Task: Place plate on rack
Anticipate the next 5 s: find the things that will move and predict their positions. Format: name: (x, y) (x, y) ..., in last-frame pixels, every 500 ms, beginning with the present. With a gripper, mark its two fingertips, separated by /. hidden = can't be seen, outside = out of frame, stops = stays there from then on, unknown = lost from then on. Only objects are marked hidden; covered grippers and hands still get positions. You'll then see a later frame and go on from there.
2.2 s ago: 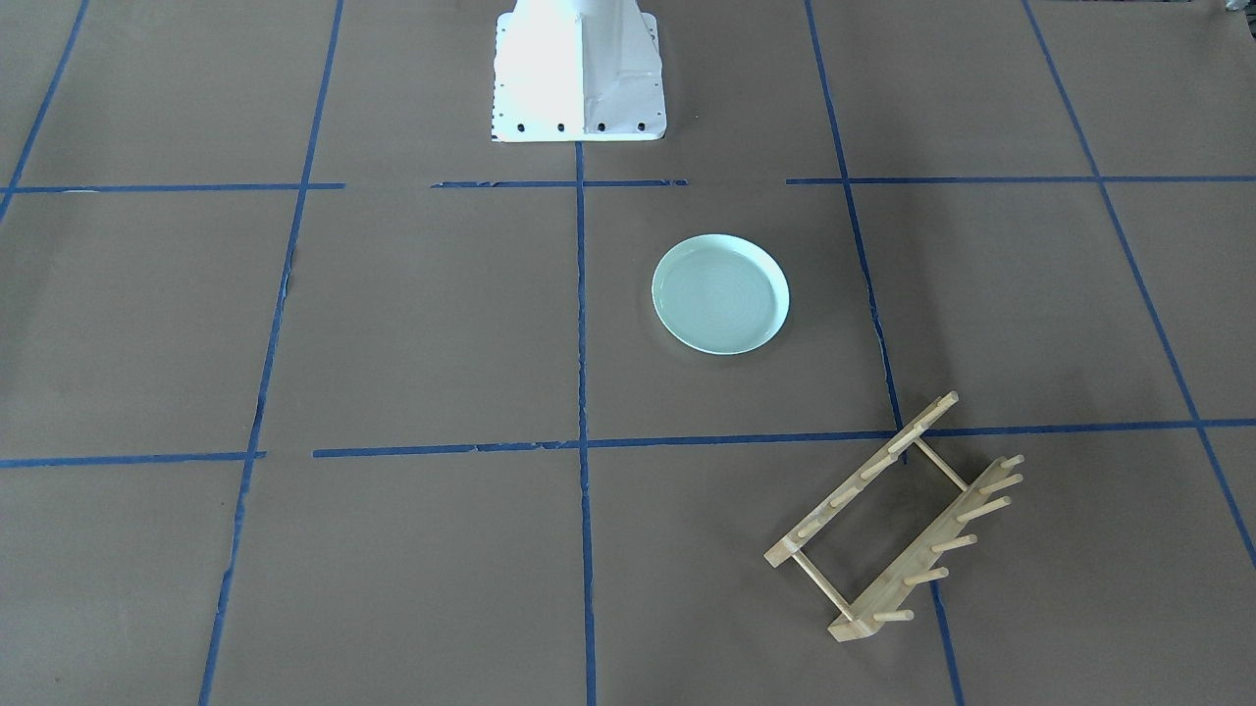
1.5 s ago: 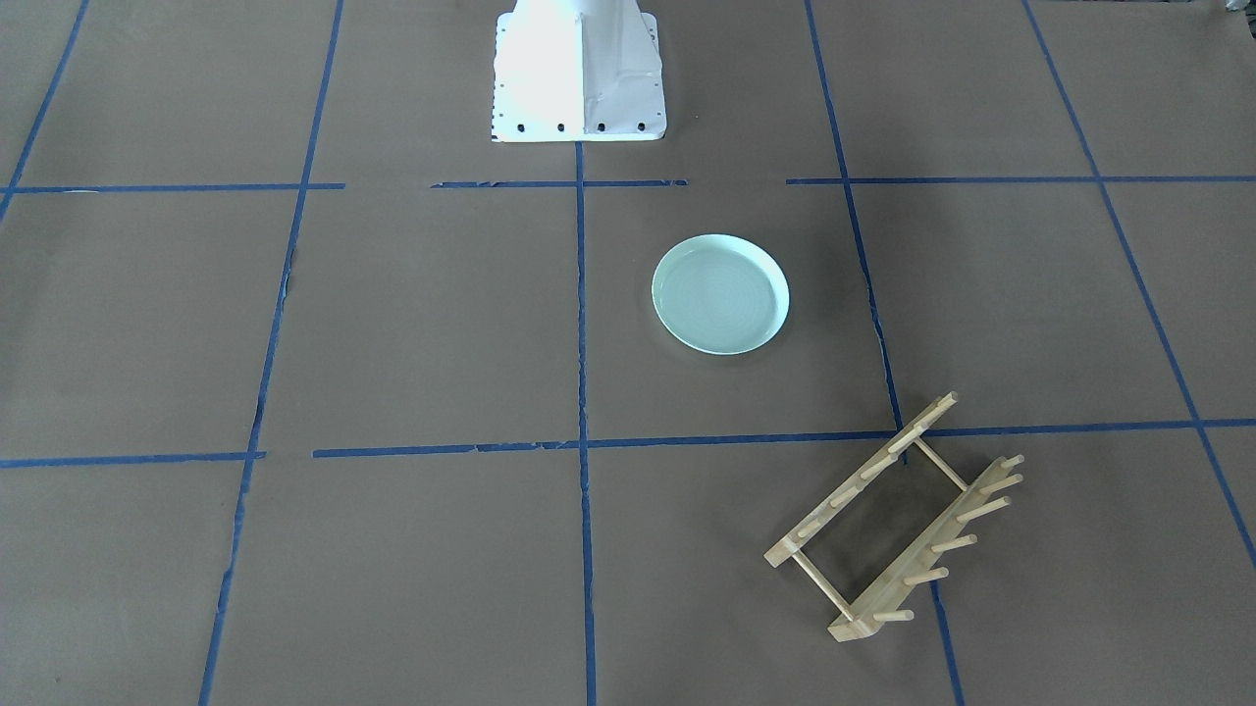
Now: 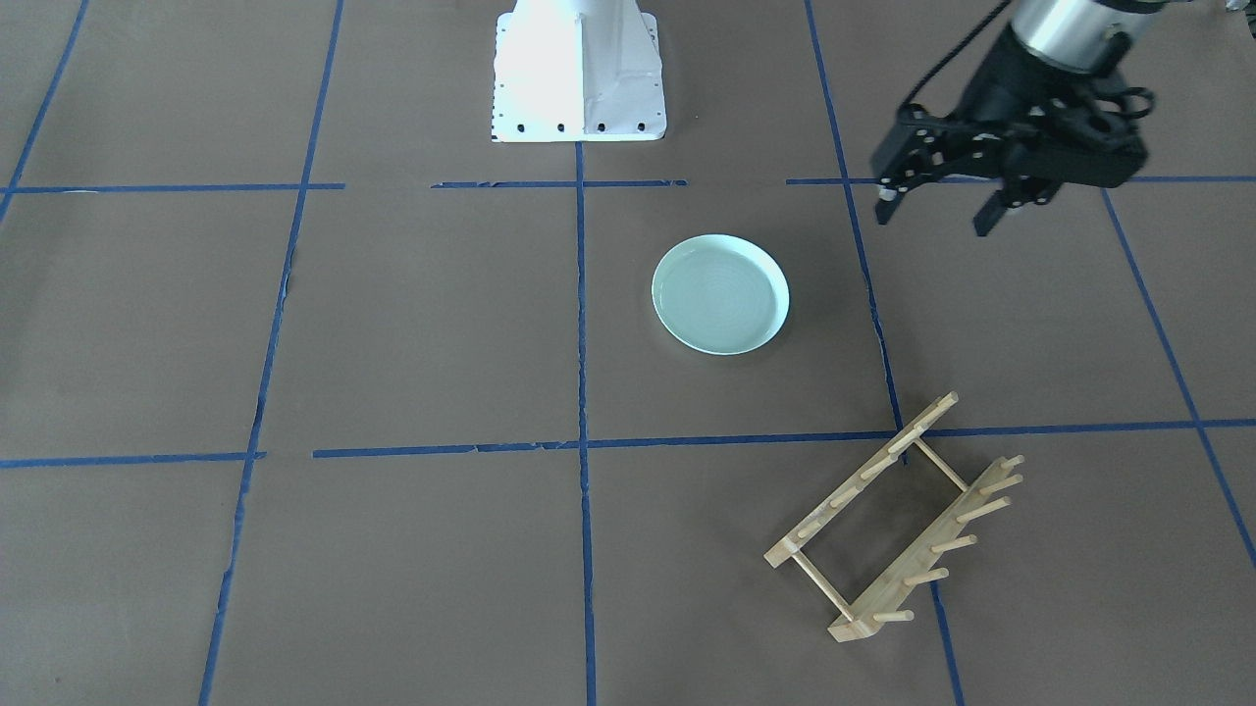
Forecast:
pale green plate: (720, 294) (720, 294) (720, 294) (720, 294) (720, 294) (720, 294) (720, 289) (720, 281) (759, 272) (849, 269) (947, 267)
robot's left gripper: (910, 225)/(823, 217) (749, 245)/(672, 252) (695, 269)/(629, 277) (694, 282)/(631, 288) (690, 285)/(633, 289) (679, 288)/(641, 290) (672, 287)/(644, 289) (658, 286)/(654, 286) (684, 266)/(681, 266) (782, 253)/(779, 253) (868, 222)/(865, 221)

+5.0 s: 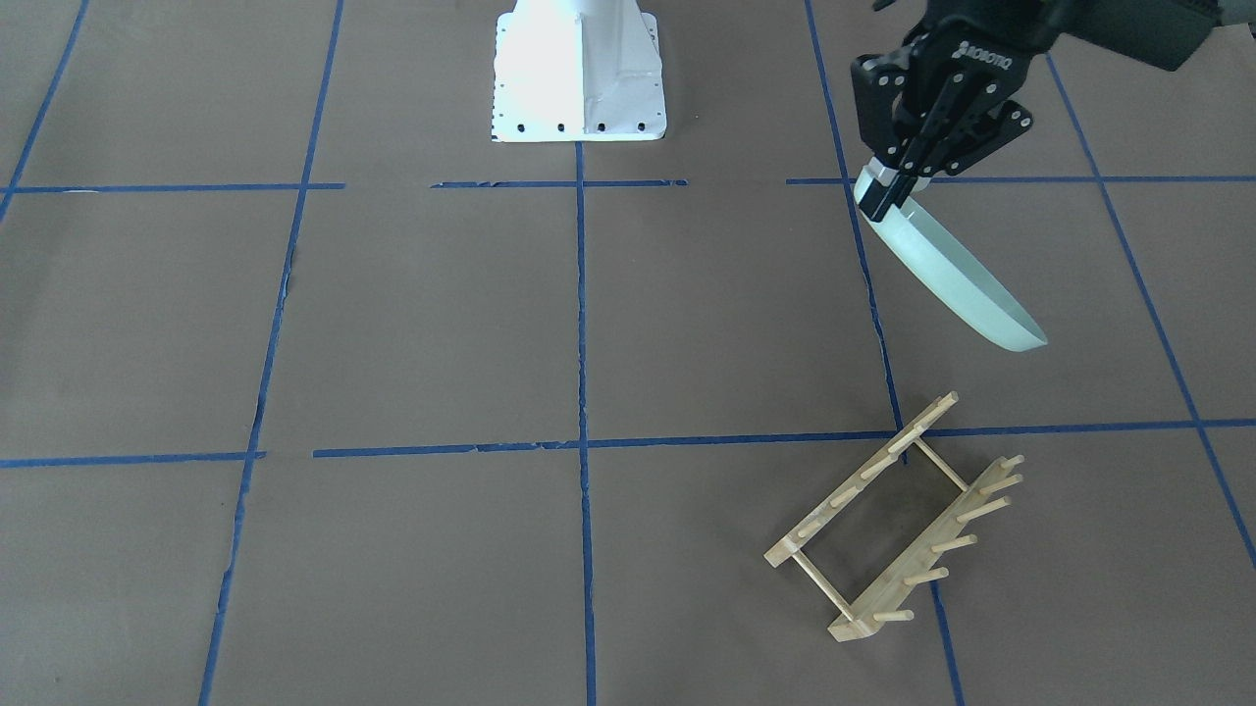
pale green plate: (952, 267) (966, 322) (979, 378) (987, 432) (978, 483) (950, 522) (934, 534) (924, 538) (915, 543) (898, 549) (881, 553)
robot's left gripper: (872, 220)/(870, 220) (947, 256)/(945, 255) (963, 331)/(962, 330) (1003, 400)/(1003, 399) (977, 452)/(977, 451) (964, 483)/(964, 482) (945, 498)/(945, 498) (934, 512)/(935, 511) (919, 520)/(919, 520) (913, 527)/(913, 527) (907, 528)/(904, 525)

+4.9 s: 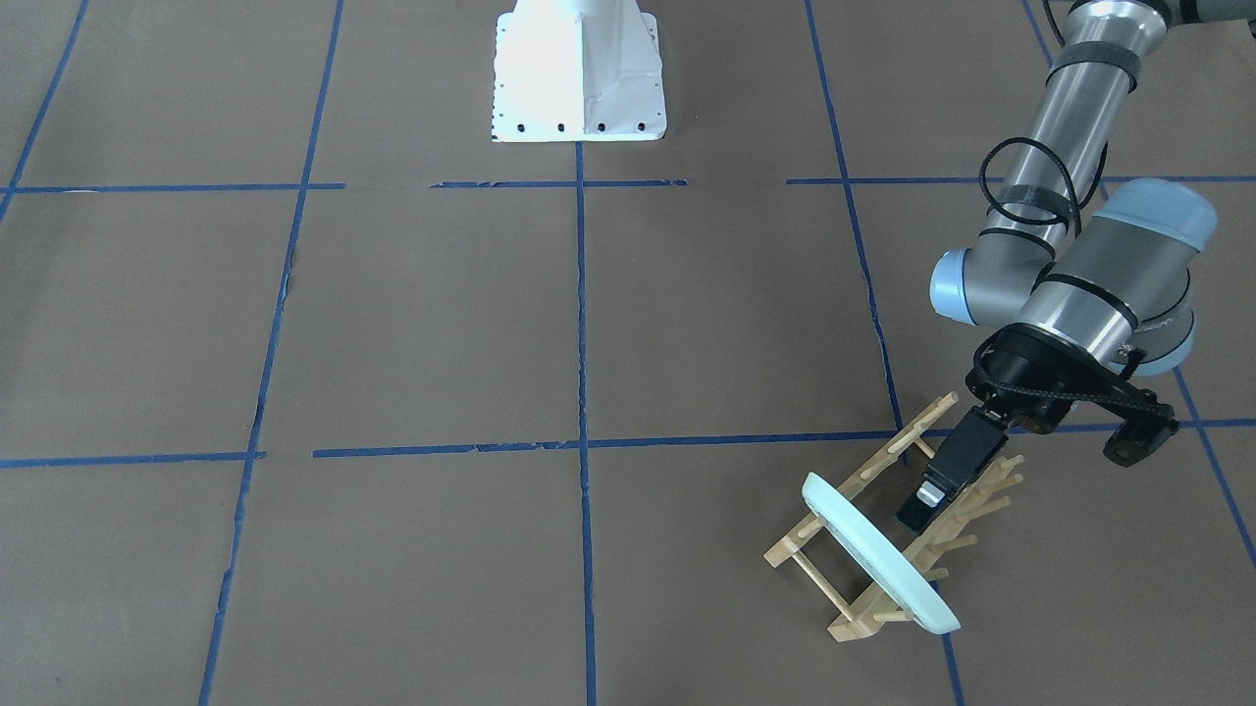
robot's left gripper: (909, 529)/(906, 527) (915, 520)/(909, 512) (969, 500)/(955, 478) (1125, 426)/(1083, 398) outside/(1188, 356) outside outside outside outside outside outside

